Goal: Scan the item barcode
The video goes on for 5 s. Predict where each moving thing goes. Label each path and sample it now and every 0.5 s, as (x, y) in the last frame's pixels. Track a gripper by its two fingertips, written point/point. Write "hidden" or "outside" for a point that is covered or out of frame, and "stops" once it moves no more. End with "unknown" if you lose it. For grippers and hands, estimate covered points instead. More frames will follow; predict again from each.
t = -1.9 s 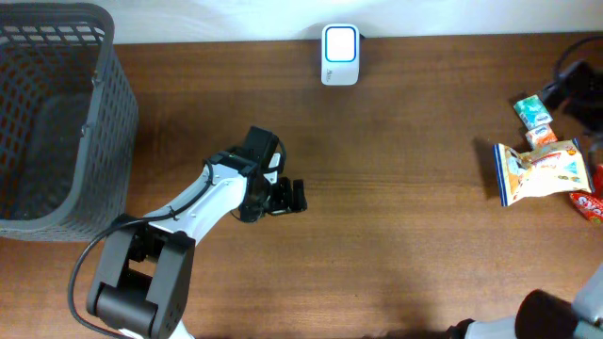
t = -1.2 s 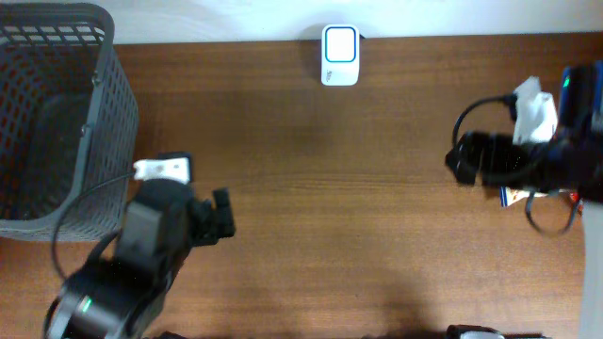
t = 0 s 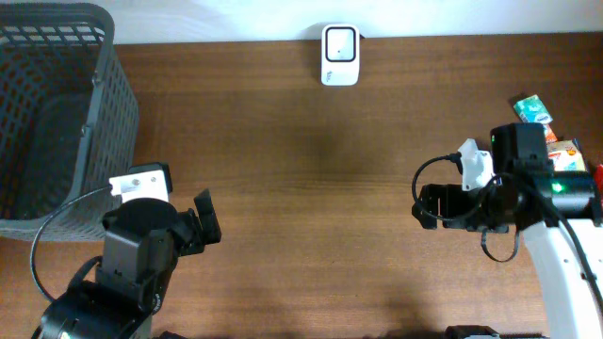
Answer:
robot's right gripper: (414, 211)/(461, 215) (410, 205)/(454, 204) (396, 230)/(437, 211) (394, 230)/(436, 206) (397, 224)/(441, 202) (403, 214)/(449, 196) (414, 212)/(459, 202) (426, 207)/(474, 204) (433, 205)/(481, 206) stops

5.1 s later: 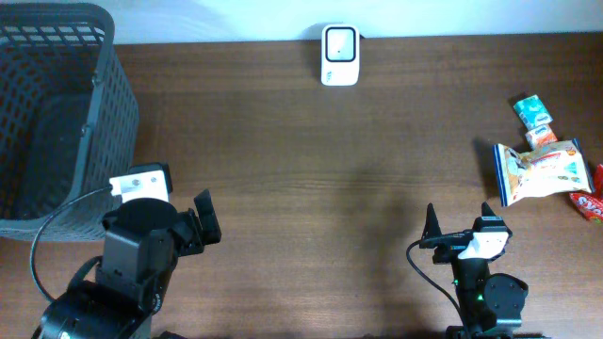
robot's left gripper: (144, 204)/(204, 193) (144, 204)/(204, 193) (144, 204)/(204, 193) (144, 204)/(204, 193) (144, 214)/(204, 206) (171, 203)/(224, 211) (180, 200)/(231, 213) (165, 209)/(217, 218) (145, 215)/(198, 214) (144, 217)/(196, 213) (141, 219)/(192, 212)

